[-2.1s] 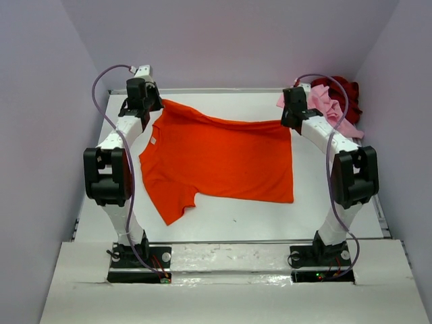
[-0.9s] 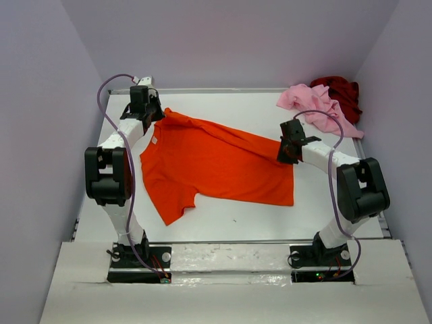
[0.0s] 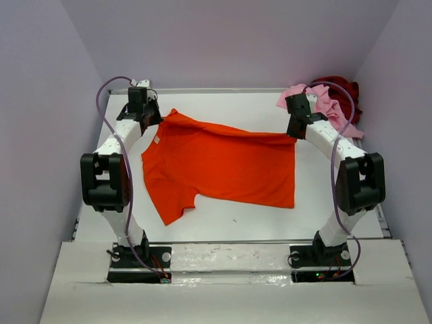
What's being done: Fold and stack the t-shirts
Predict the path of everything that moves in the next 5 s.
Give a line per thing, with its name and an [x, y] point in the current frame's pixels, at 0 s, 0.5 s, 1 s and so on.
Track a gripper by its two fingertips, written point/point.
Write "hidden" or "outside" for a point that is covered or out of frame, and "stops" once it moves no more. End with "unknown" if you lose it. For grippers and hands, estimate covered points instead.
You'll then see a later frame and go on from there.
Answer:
left gripper: [161, 122]/[163, 120] [156, 123]/[158, 121] [158, 132]/[160, 131] [149, 131]/[158, 127] [153, 126]/[163, 121] [161, 125]/[171, 120] [170, 124]/[180, 120] [173, 121]/[183, 116] [174, 121]/[183, 117] [174, 123]/[180, 121] [171, 123]/[174, 122]
right gripper: [288, 135]/[291, 136] [287, 152]/[290, 153] [283, 157]/[290, 160] [280, 153]/[297, 159] [278, 145]/[297, 152] [277, 161]/[296, 167] [273, 153]/[293, 160] [269, 152]/[287, 157] [266, 151]/[284, 156] stops

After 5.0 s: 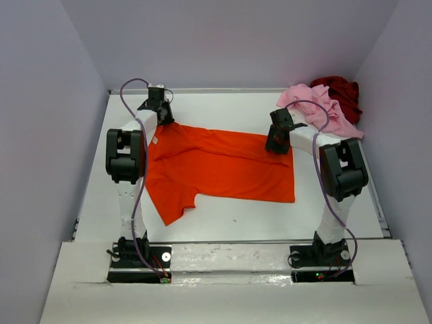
orange t-shirt: [214, 167] [214, 167] [214, 167] [214, 167] [214, 167] [214, 167] [214, 167] [214, 167] [214, 167] [216, 159] [217, 151]
left gripper: [171, 123]/[174, 122] [162, 117]/[166, 115] [161, 112]/[167, 109] [171, 113]/[182, 109] [175, 135]/[186, 132] [177, 146]/[188, 144] [178, 152]/[189, 150] [173, 133]/[182, 130] [172, 134]/[178, 131] [169, 126]/[173, 123] [167, 116]/[171, 114]
right gripper: [265, 149]/[283, 154] [266, 149]/[283, 154] [266, 149]/[283, 154] [266, 149]/[284, 154] [267, 148]/[285, 153] [268, 146]/[286, 152] [269, 145]/[287, 151] [271, 143]/[288, 148] [272, 138]/[289, 144] [271, 127]/[287, 134] [273, 120]/[289, 127]

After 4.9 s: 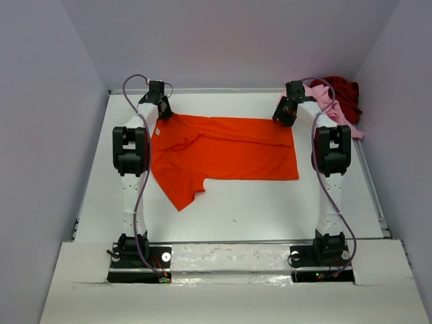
left gripper: [169, 117]/[173, 114] [158, 116]/[165, 110] [151, 122]/[161, 107] [172, 151]/[182, 138] [177, 159]/[186, 146] [178, 176]/[188, 165] [186, 191]/[197, 184] [194, 188]/[206, 186] [188, 212]/[201, 207] [182, 217]/[196, 211] [174, 214]/[188, 209]
right gripper: [273, 119]/[288, 126] [277, 126]/[294, 134] [288, 148]/[304, 160] [291, 167]/[305, 178] [292, 171]/[305, 181] [293, 171]/[304, 179] [292, 169]/[302, 177] [291, 167]/[301, 175] [290, 167]/[300, 174] [288, 167]/[296, 172] [288, 166]/[295, 171]

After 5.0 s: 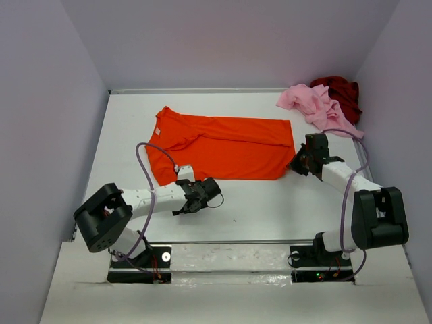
orange t-shirt: [216, 151] [216, 151] [216, 151] [216, 151] [216, 151] [216, 150] [216, 149] [216, 146] [218, 141] [220, 138] [220, 136]
left gripper: [174, 214]/[188, 209] [172, 215]/[184, 211] [174, 213]/[184, 210] [176, 211]/[184, 210] [177, 210]/[181, 210] [178, 204]/[182, 204] [176, 197]/[179, 197] [168, 188]/[172, 188] [164, 176]/[168, 176] [166, 152]/[169, 152] [175, 127]/[178, 127]
right gripper: [288, 166]/[295, 171] [288, 166]/[294, 170] [288, 166]/[293, 169] [288, 165]/[292, 169] [288, 165]/[291, 167] [289, 165]/[291, 167] [290, 162]/[293, 165] [293, 155]/[295, 158] [296, 148]/[298, 150] [296, 136]/[298, 138] [290, 132]/[292, 134]

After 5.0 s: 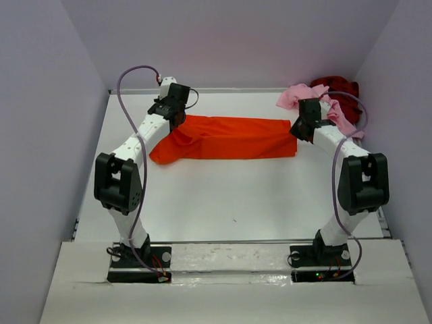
left gripper: [175, 127]/[178, 127] [173, 119]/[176, 119] [172, 119]/[177, 120] [167, 118]/[183, 121] [158, 113]/[184, 120] [174, 121]/[200, 127] [179, 126]/[198, 129] [184, 132]/[195, 131] [187, 129]/[198, 127] [189, 122]/[203, 120] [171, 113]/[200, 115]
right gripper: [290, 132]/[292, 134] [285, 133]/[288, 136] [278, 128]/[298, 140] [275, 119]/[297, 129] [271, 119]/[295, 128] [269, 121]/[294, 128] [269, 121]/[294, 128] [269, 121]/[294, 128] [269, 122]/[293, 129] [268, 123]/[292, 131] [267, 125]/[291, 133]

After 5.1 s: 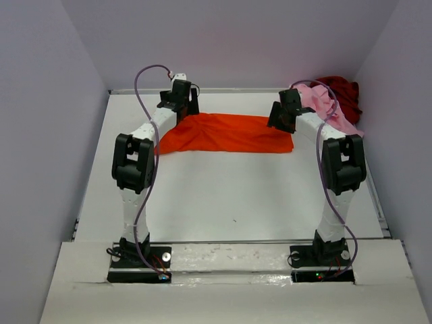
orange t-shirt: [219, 132] [219, 132] [219, 131] [219, 132] [217, 139] [211, 149] [206, 160] [205, 169] stops
left gripper: [167, 111]/[198, 114] [172, 115]/[206, 119] [189, 136]/[209, 135] [189, 129]/[204, 127] [184, 124]/[197, 122] [181, 119]/[198, 118] [172, 110]/[198, 113] [160, 101]/[193, 104] [128, 89]/[175, 89] [140, 140]/[184, 141] [173, 148]/[211, 153]
right gripper: [267, 126]/[291, 133] [264, 130]/[286, 136] [263, 129]/[286, 134] [263, 133]/[285, 139] [259, 151]/[279, 158] [247, 173]/[269, 179] [234, 199]/[257, 201] [223, 209]/[246, 208] [213, 172]/[235, 168] [207, 137]/[228, 135] [209, 138]/[229, 136]

